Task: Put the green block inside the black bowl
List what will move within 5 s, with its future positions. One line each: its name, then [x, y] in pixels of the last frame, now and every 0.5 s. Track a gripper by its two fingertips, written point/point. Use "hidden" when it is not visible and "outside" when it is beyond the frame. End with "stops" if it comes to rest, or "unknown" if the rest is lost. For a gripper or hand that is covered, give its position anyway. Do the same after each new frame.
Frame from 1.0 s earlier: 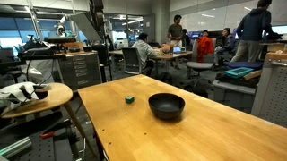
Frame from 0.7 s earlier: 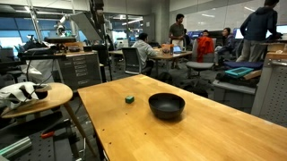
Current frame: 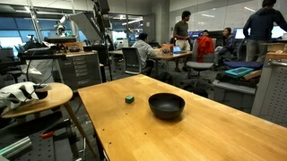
green block: [130, 100] [130, 100] [130, 100] [130, 100] [130, 100] [130, 100] [130, 100] [130, 100] [134, 94] [144, 82] [156, 79]
gripper: [108, 27]/[104, 32] [121, 47]/[114, 49] [131, 66]/[121, 67] [136, 81]/[125, 80] [135, 88]/[123, 87] [134, 94]/[123, 92] [134, 101]/[123, 98] [132, 101]/[127, 100] [136, 97]/[131, 96] [147, 81]/[142, 81] [160, 80]/[154, 80]

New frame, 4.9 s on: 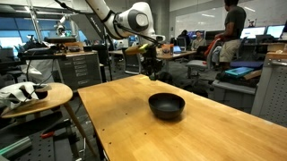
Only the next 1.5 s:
green block: [153, 77] [162, 85] [166, 97] [167, 105]
gripper: [157, 79]/[151, 78] [165, 86]/[160, 85] [168, 100]/[164, 98] [170, 108]/[165, 103]

